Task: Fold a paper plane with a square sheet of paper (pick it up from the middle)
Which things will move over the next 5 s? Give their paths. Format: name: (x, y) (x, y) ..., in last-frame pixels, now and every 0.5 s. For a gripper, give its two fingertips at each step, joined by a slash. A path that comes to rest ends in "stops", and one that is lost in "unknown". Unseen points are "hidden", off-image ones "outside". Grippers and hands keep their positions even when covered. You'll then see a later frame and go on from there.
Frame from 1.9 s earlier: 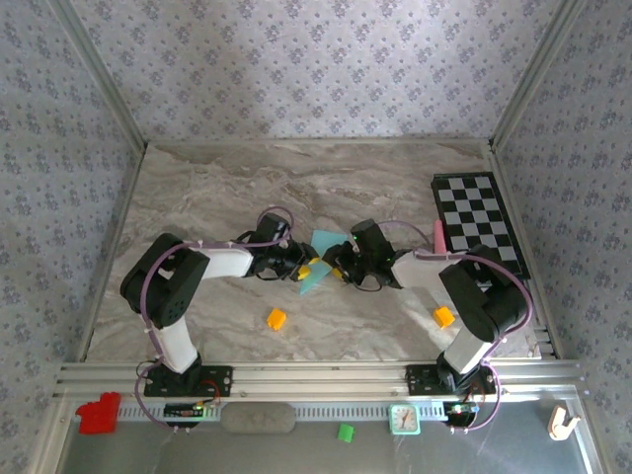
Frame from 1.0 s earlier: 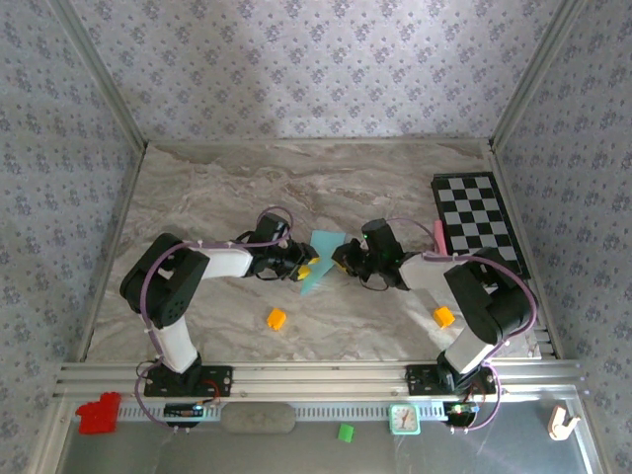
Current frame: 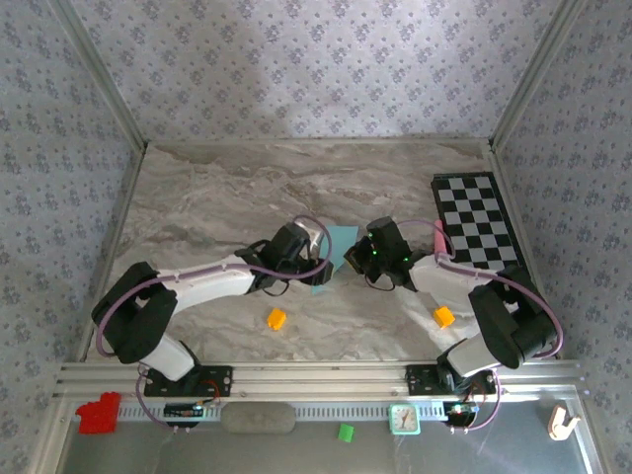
robot's left gripper: (311, 263)/(329, 269) (322, 270)/(337, 285) (325, 269)/(336, 280) (328, 272)/(333, 277) (331, 275)/(331, 276) stops
robot's right gripper: (347, 257)/(347, 257) (349, 256)/(349, 256) (347, 257)/(347, 257) (345, 258)/(346, 261) (347, 245)/(359, 266) (361, 241)/(376, 261) (357, 243)/(374, 258) (347, 256)/(366, 267) (338, 257)/(356, 265) (337, 261)/(352, 267) (338, 262)/(353, 268)

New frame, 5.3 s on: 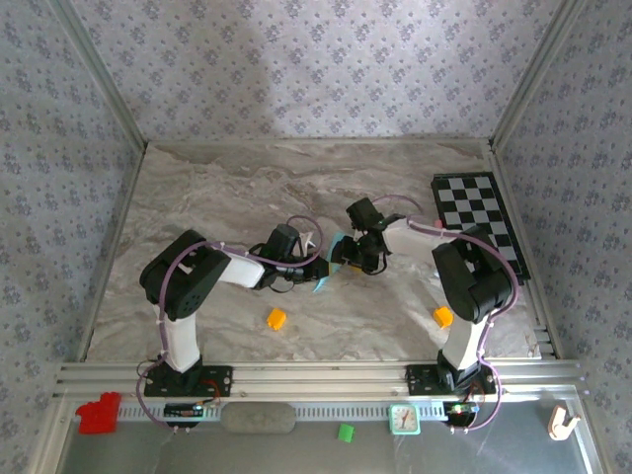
robot's left gripper: (331, 272)/(331, 272) (330, 272)/(331, 271) (326, 275)/(329, 274) (325, 274)/(329, 273) (320, 274)/(327, 271) (314, 275)/(321, 272) (312, 282)/(321, 281) (311, 283)/(316, 282) (311, 283)/(316, 282) (314, 270)/(319, 270) (323, 284)/(325, 283)

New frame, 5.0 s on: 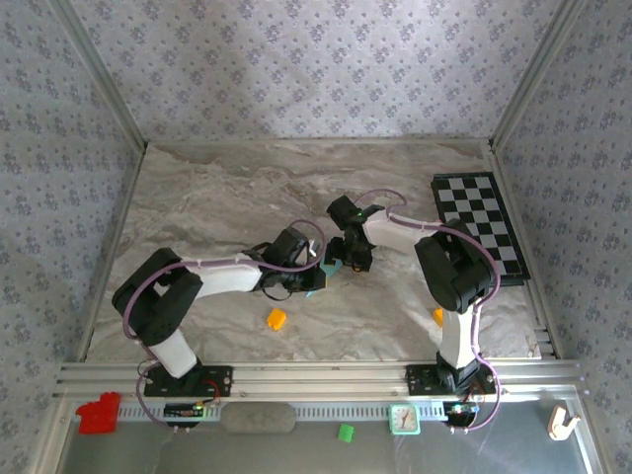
robot's right gripper: (335, 268)/(356, 272) (335, 268)/(356, 272) (336, 268)/(356, 272) (336, 269)/(356, 272) (336, 269)/(356, 272) (337, 258)/(356, 263) (329, 257)/(332, 258) (330, 262)/(333, 263) (335, 265)/(337, 266) stops

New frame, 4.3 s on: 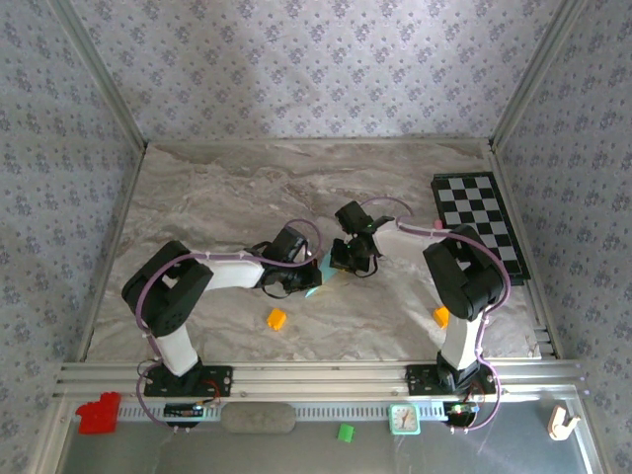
light blue folded paper: (328, 265) (330, 264) (332, 263) (333, 262) (335, 260) (342, 257) (347, 254) stops
robot's right gripper: (336, 266)/(339, 267) (336, 266)/(339, 267) (335, 257)/(338, 258) (345, 254)/(348, 255) (348, 256)/(351, 257) (364, 243)/(366, 244) (361, 235)/(364, 236) (390, 226)/(400, 231) (345, 247)/(349, 249) (356, 251)/(360, 253) (385, 235)/(390, 238)

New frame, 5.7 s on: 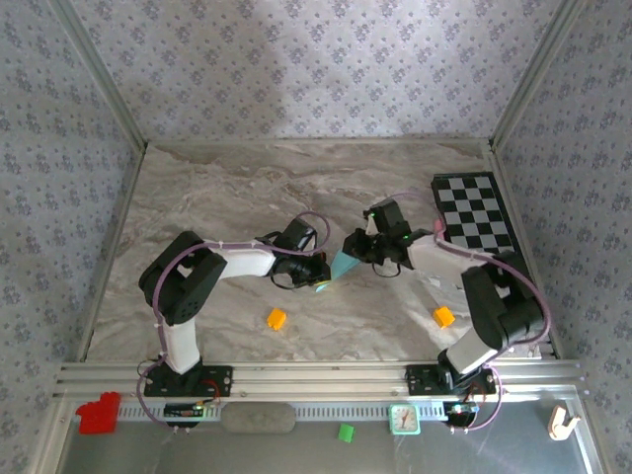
light blue folded paper: (345, 260) (342, 264) (340, 260) (338, 259) (337, 259) (336, 260) (333, 262) (330, 266) stops
robot's left gripper: (329, 280)/(329, 280) (329, 281)/(330, 281) (335, 274)/(336, 274) (332, 278)/(332, 278) (325, 286)/(326, 286) (314, 297)/(315, 297) (281, 264)/(293, 262) (226, 240)/(260, 230) stops
robot's right gripper: (345, 249)/(348, 250) (341, 263)/(343, 264) (338, 260)/(340, 262) (337, 260)/(340, 261) (337, 260)/(340, 262) (337, 260)/(339, 261) (327, 257)/(334, 258) (330, 245)/(354, 247) (322, 259)/(343, 262) (336, 259)/(348, 261) (342, 263)/(344, 264)

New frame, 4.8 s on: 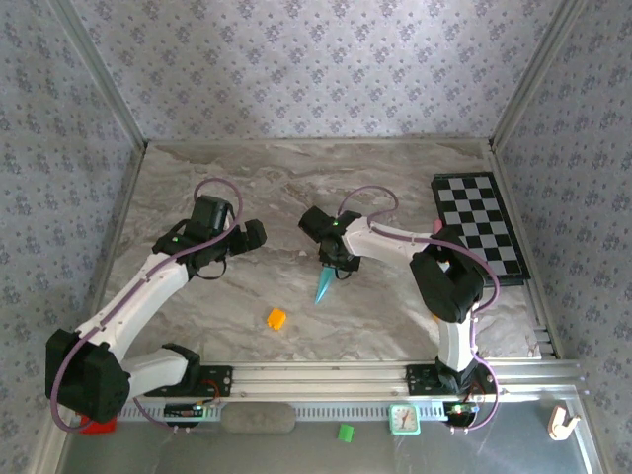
light blue folded paper: (328, 270) (329, 260) (298, 255) (286, 256) (288, 260) (289, 262) (291, 262) (293, 262) stops
robot's left gripper: (226, 244)/(258, 233) (225, 247)/(256, 233) (227, 256)/(252, 238) (256, 270)/(270, 258) (268, 272)/(276, 265) (275, 263)/(275, 263) (277, 259)/(278, 259) (277, 261)/(277, 261) (266, 268)/(274, 263) (281, 271)/(293, 264) (292, 275)/(300, 270)
robot's right gripper: (338, 261)/(346, 263) (341, 251)/(341, 251) (297, 237)/(297, 237) (297, 257)/(297, 257) (298, 256)/(298, 256) (297, 256)/(300, 258) (301, 262)/(306, 264) (308, 264)/(308, 264) stops

